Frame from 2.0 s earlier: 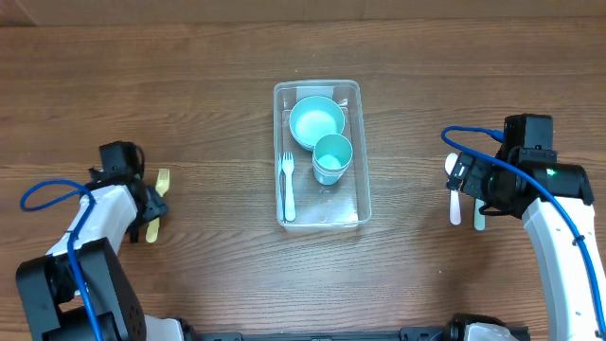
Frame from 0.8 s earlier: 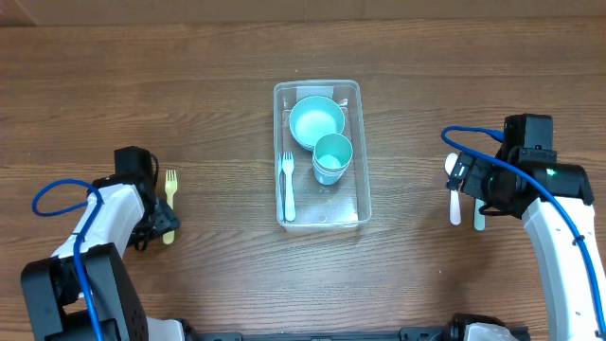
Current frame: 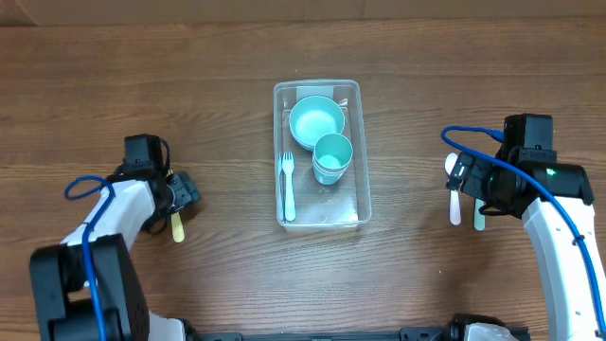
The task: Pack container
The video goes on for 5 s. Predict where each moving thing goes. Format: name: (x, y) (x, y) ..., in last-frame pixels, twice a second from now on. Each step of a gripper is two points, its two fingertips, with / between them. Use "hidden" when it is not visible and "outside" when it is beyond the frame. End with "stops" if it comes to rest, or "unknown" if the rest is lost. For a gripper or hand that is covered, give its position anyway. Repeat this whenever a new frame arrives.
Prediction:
yellow plastic fork: (173, 206) (173, 206) (183, 209) (185, 208) (186, 208) (187, 210) (211, 179) (218, 171) (219, 171) (219, 171) hidden
robot's left gripper: (155, 215)/(188, 195) (168, 202)/(181, 195) (180, 206)/(184, 204) (208, 161)/(223, 156) (171, 208)/(190, 195) (184, 207)/(187, 204) (195, 175)/(200, 172) (211, 170)/(238, 168) (201, 165)/(226, 162) (216, 158)/(231, 158) (222, 156)/(225, 156)

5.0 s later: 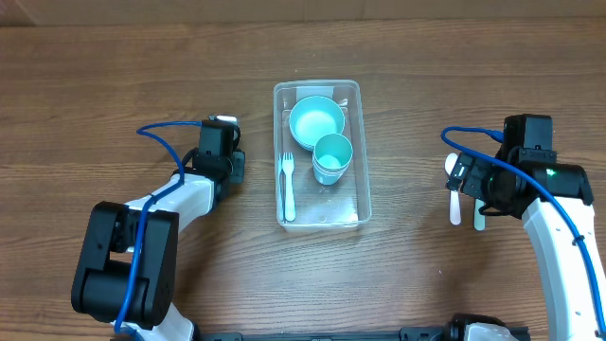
yellow plastic fork: hidden hidden hidden (275, 145) (300, 170) (295, 184) (300, 189) stops
robot's left gripper: (222, 156)/(225, 156) (218, 159)/(218, 159) (212, 130)/(212, 130) (279, 131)/(280, 131) (303, 154)/(303, 154) (294, 161)/(294, 161) (288, 157)/(309, 148) (147, 159)/(196, 132) (139, 162)/(187, 134) stops
robot's right gripper: (455, 178)/(502, 197) (455, 178)/(502, 197) (455, 178)/(502, 197) (455, 178)/(502, 197) (455, 178)/(502, 197) (455, 178)/(502, 197) (455, 178)/(502, 197) (455, 178)/(502, 197) (455, 174)/(502, 193) (440, 179)/(482, 197) (427, 184)/(467, 191)

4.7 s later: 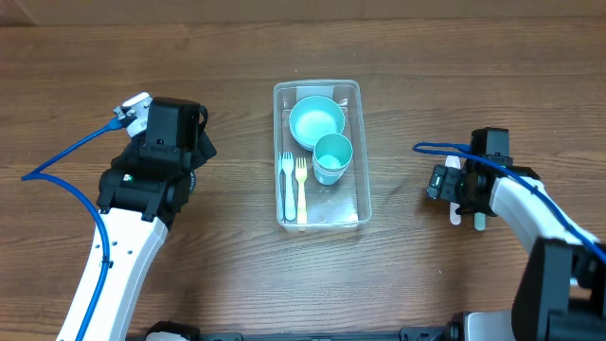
white plastic spoon: (454, 189) (454, 189) (452, 189) (402, 182) (353, 176) (304, 170) (299, 189) stops
robot's right gripper: (434, 186)/(476, 199) (431, 185)/(460, 189) (447, 187)/(455, 188) (455, 176)/(458, 177) (439, 127)/(439, 127) (301, 163)/(301, 163) (291, 175)/(313, 168) (540, 163)/(573, 182) (486, 173)/(518, 188) (472, 200)/(499, 220) (441, 199)/(463, 217)

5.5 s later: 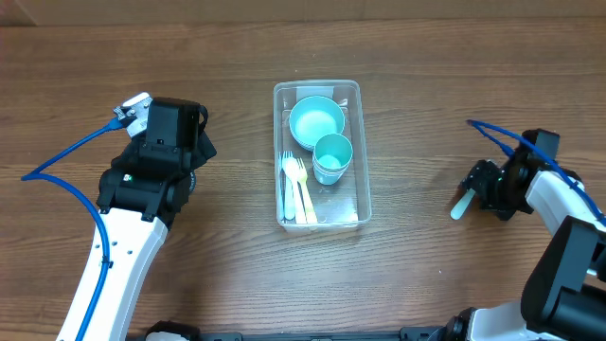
teal plastic fork: (474, 189) (474, 189) (474, 190) (474, 196) (472, 179) (471, 183) (470, 187) (469, 191) (412, 189) (356, 187) (311, 186)
robot's right gripper: (463, 183)/(486, 202) (464, 180)/(484, 194) (472, 189)/(481, 196) (471, 192)/(476, 196) (484, 162)/(490, 166) (464, 183)/(479, 193) (471, 174)/(478, 179) (468, 186)/(472, 189) (453, 150)/(458, 152) (329, 163)/(333, 163) (304, 172)/(309, 171)

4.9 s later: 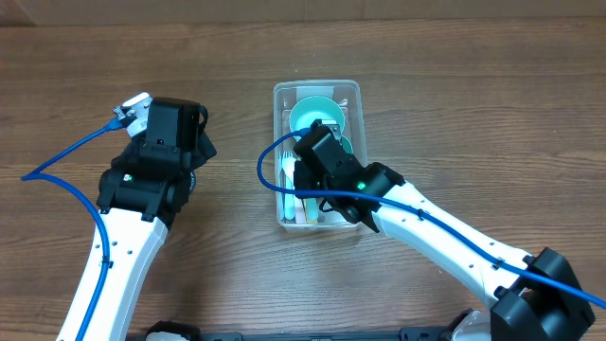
robot's left gripper: (139, 162)/(187, 134) (139, 162)/(187, 134) (139, 162)/(187, 134) (139, 162)/(187, 134) (139, 162)/(187, 134) (139, 162)/(187, 134) (139, 162)/(187, 134) (139, 162)/(187, 134) (139, 162)/(187, 134) (139, 162)/(187, 134) (114, 167)/(165, 132)
robot's right gripper: (304, 170)/(309, 170) (298, 167)/(318, 164) (444, 124)/(505, 139) (421, 123)/(479, 134) (508, 135)/(576, 142) (454, 182)/(507, 180) (435, 190)/(482, 191) stops

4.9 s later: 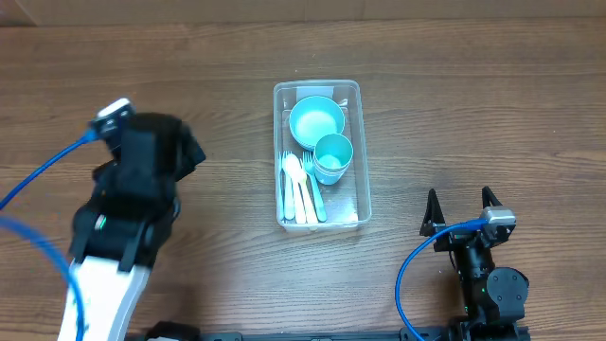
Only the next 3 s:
robot's left gripper: (129, 162)/(179, 132) (68, 264)/(121, 228) (113, 216)/(149, 189) (134, 200)/(182, 188) (138, 199)/(192, 194) (142, 202)/(195, 198) (142, 202)/(195, 198)

